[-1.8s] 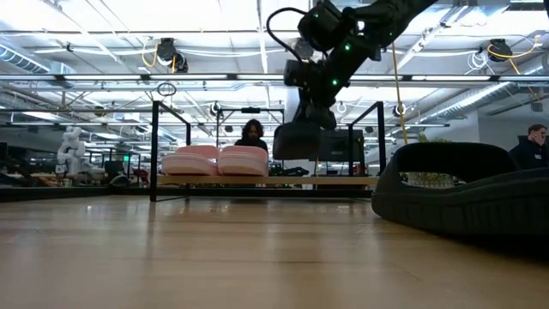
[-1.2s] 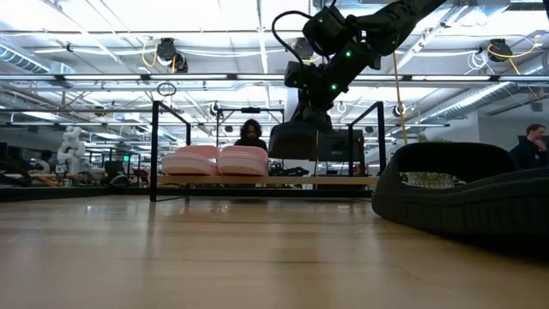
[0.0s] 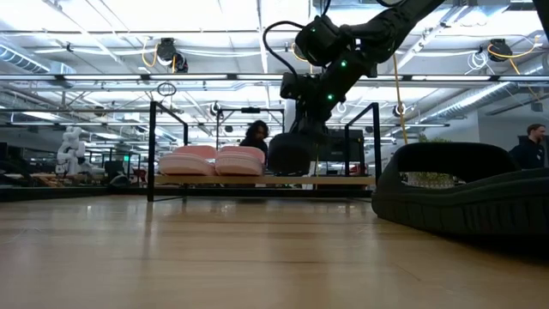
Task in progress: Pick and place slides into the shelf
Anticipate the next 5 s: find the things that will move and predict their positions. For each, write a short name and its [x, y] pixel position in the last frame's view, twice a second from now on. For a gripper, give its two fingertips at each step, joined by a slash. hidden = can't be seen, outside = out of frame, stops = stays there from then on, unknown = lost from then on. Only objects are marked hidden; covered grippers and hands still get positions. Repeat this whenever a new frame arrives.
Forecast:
robot's right gripper: [291, 137]/[291, 137] [290, 137]/[290, 137] [290, 140]/[290, 139] [291, 145]/[292, 142] [291, 144]/[291, 141] [298, 153]/[298, 151] [297, 150]/[298, 147] [298, 149]/[298, 147] [297, 147]/[297, 147] [295, 145]/[295, 145] [292, 142]/[292, 142]

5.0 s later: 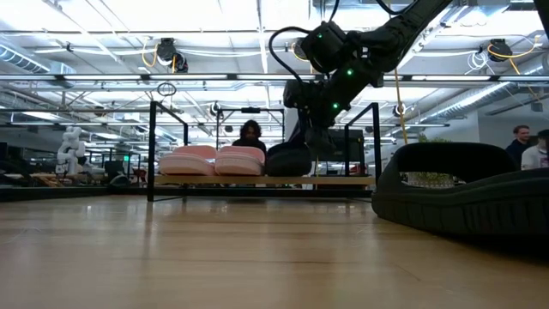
black slide sandal: [474, 193] [474, 193] [474, 193] [474, 193] [474, 193] [474, 193] [474, 193] [473, 191] [472, 184] [456, 160] [430, 124]
robot's right gripper: [292, 142]/[292, 142] [291, 143]/[291, 142] [291, 146]/[291, 139] [290, 147]/[290, 138] [290, 119]/[288, 107] outside [497, 71]/[464, 60] [501, 140]/[468, 128] [443, 174]/[423, 160] [405, 161]/[401, 154] [383, 121]/[383, 120]

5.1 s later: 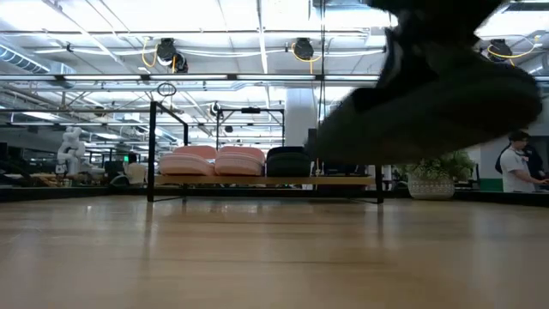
black slide sandal: [425, 117] [364, 85] [335, 83] [328, 99] [331, 116] [336, 132] [340, 143] [343, 151] [341, 152] [341, 154] [341, 157]
robot's left gripper: outside outside outside outside [175, 8]/[175, 11] [177, 17]/[178, 21] [178, 22]/[179, 26] stops
robot's right gripper: [372, 101]/[372, 100] [336, 48]/[336, 48] [335, 71]/[335, 71] [326, 88]/[326, 88] [324, 110]/[324, 110] [334, 119]/[334, 119] [335, 131]/[335, 131] [336, 139]/[336, 139] [334, 140]/[334, 140] [334, 141]/[334, 141] [335, 150]/[335, 150]

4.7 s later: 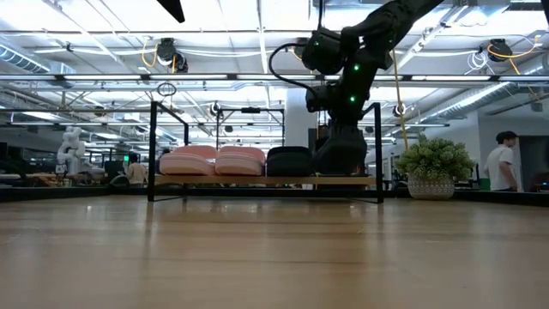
robot's left gripper: [181, 21]/[183, 25] [181, 21]/[183, 25] [181, 21]/[183, 25] [182, 21]/[183, 25] [183, 21]/[184, 24] [184, 20]/[185, 24] [184, 17]/[185, 20] outside outside outside outside
robot's right gripper: [335, 142]/[335, 142] [333, 150]/[333, 150] [331, 153]/[331, 151] [332, 154]/[332, 152] [333, 157]/[334, 150] [332, 149]/[332, 140] [327, 99]/[328, 90] outside outside outside/[416, 0] [418, 20]/[416, 36]

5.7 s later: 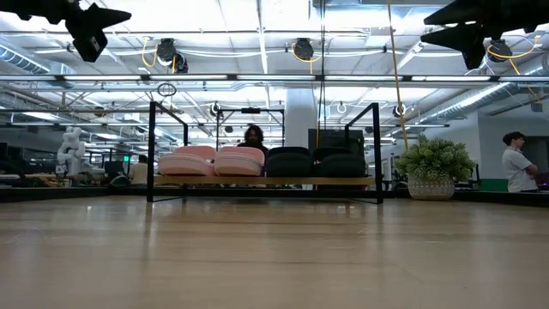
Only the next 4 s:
robot's left gripper: [132, 18]/outside [142, 36]/[133, 17] [132, 55]/[120, 38] [130, 84]/[117, 70] [135, 88]/[124, 76] [136, 92]/[127, 79] stops
robot's right gripper: [419, 24]/[417, 39] [407, 55]/[406, 69] [412, 61]/[407, 74] [414, 68]/[409, 80] [413, 96]/[407, 106] stops

